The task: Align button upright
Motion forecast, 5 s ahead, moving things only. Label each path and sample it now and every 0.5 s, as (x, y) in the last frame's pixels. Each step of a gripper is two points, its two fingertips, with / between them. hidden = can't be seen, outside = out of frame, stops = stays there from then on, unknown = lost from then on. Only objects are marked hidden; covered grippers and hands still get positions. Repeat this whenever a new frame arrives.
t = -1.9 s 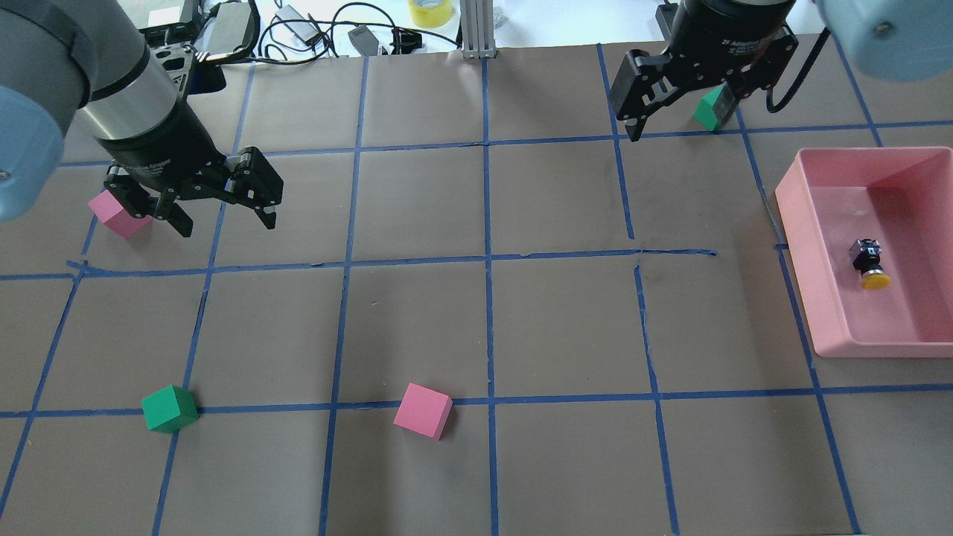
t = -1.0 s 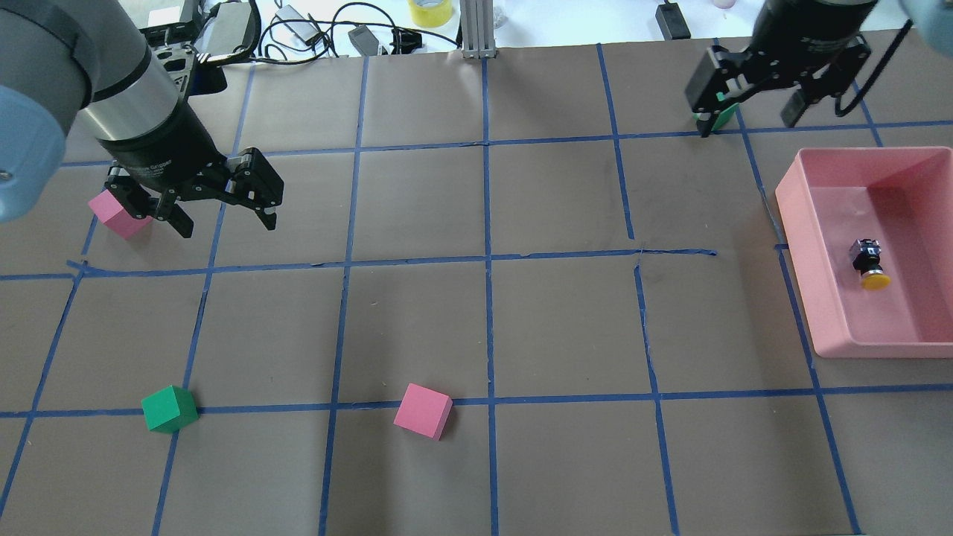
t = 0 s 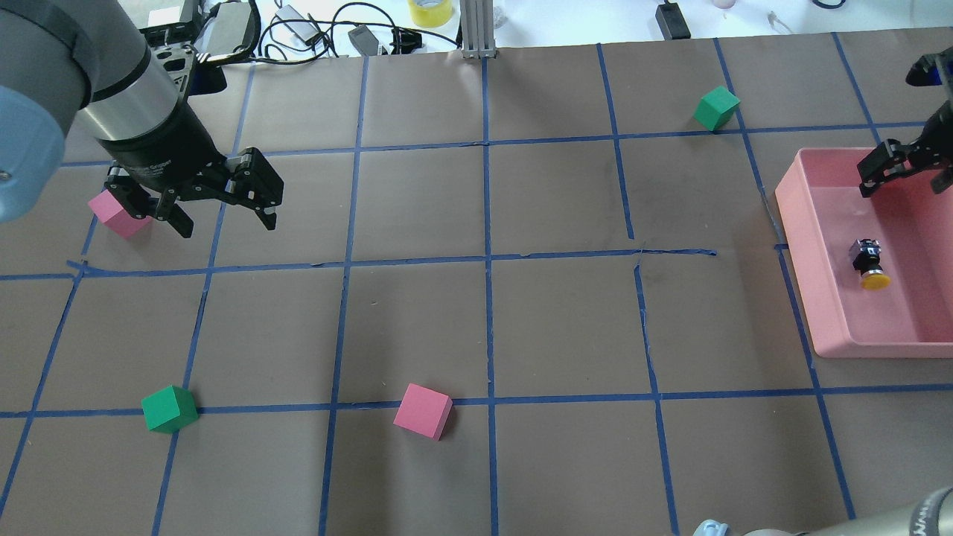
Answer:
robot's right gripper: (867, 191)/(933, 188) (864, 204)/(927, 202) (858, 209)/(920, 207) (846, 220)/(905, 218) (841, 235)/(898, 235) (838, 242)/(895, 242) (835, 247)/(892, 247) (833, 245)/(889, 245) (833, 246)/(888, 246) (843, 252)/(871, 251) (851, 248)/(872, 248)

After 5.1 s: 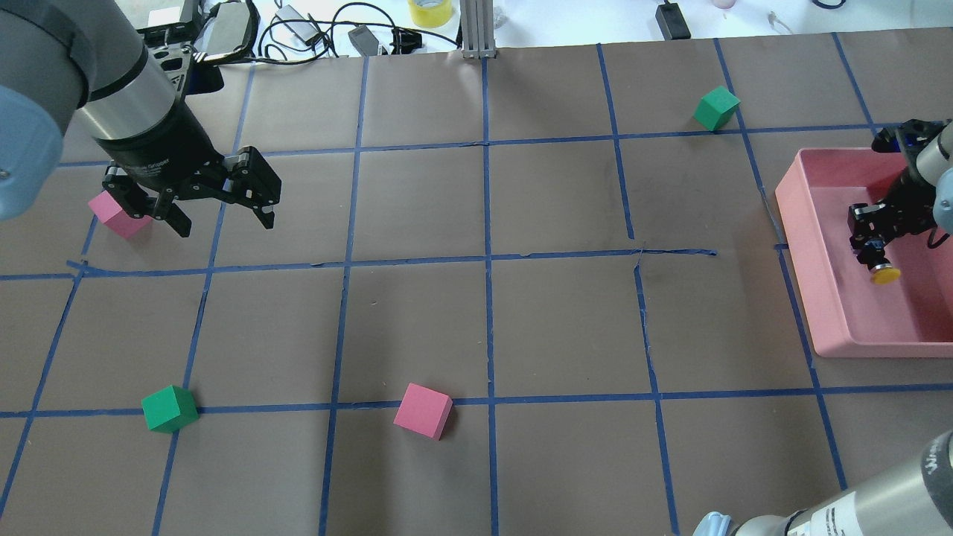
yellow-capped black push button: (877, 258) (898, 207) (797, 167) (624, 186) (501, 229) (485, 244) (477, 256) (478, 265) stops
robot's left gripper: (191, 231)/(268, 223) (190, 231)/(267, 222) (192, 230)/(268, 221) (191, 227)/(267, 220) (191, 226)/(267, 220) (194, 229)/(271, 223) (199, 270)/(277, 264) (221, 299)/(298, 295) (253, 318)/(326, 318) (262, 337)/(333, 338) (290, 337)/(358, 341)
robot's right gripper: (857, 243)/(877, 242) (891, 186)/(914, 185) (775, 149)/(798, 149) (596, 167)/(617, 166) (484, 212)/(504, 211) (468, 230)/(487, 229) (462, 241)/(480, 239) (465, 252)/(483, 250) (461, 258)/(490, 256) (450, 242)/(501, 238) (492, 200)/(551, 195)

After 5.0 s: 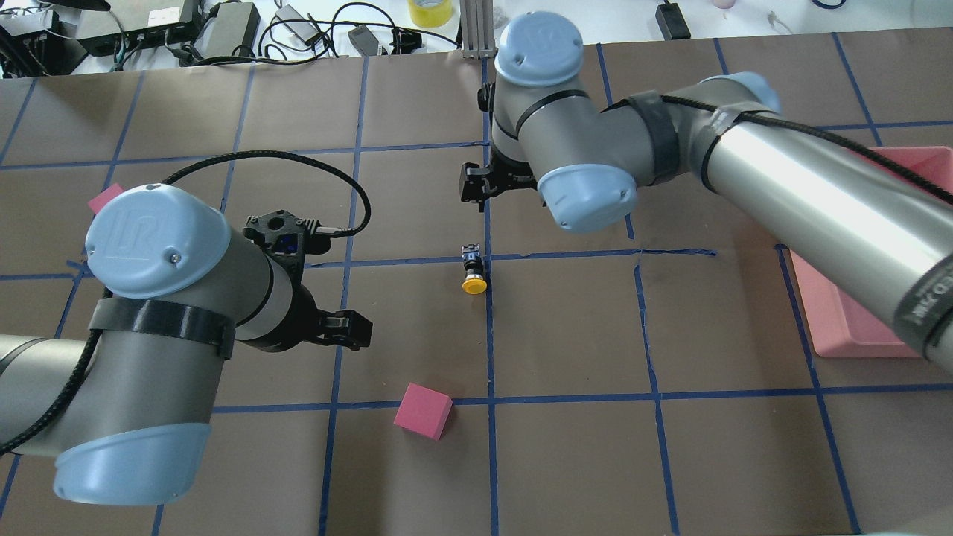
robot's left gripper: (286, 338)/(355, 342) (340, 333)/(403, 336) (379, 330)/(438, 329) (408, 326)/(465, 319) (416, 306)/(472, 296) (436, 291)/(490, 279) (440, 277)/(492, 267) (447, 282)/(495, 274) (471, 296)/(493, 293) (466, 304)/(489, 300) (470, 299)/(493, 288)
robot's right gripper: (485, 205)/(543, 200) (596, 155)/(668, 149) (636, 140)/(714, 131) (644, 143)/(722, 133) (645, 141)/(723, 130) (647, 145)/(725, 133) (647, 149)/(724, 138) stops

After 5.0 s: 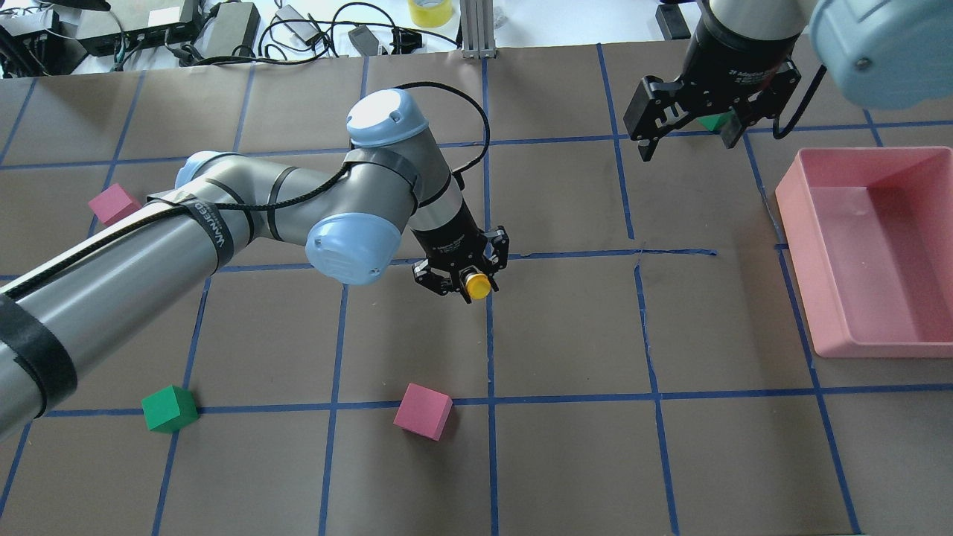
robot's left gripper: (469, 299)/(492, 289) (468, 294)/(490, 281) (474, 289)/(493, 270) (489, 281)/(501, 258) (487, 280)/(495, 256) (475, 275)/(482, 252) (473, 281)/(480, 258) (469, 290)/(480, 256) (446, 264)/(462, 214) (381, 199)/(407, 143) (234, 182)/(292, 154)

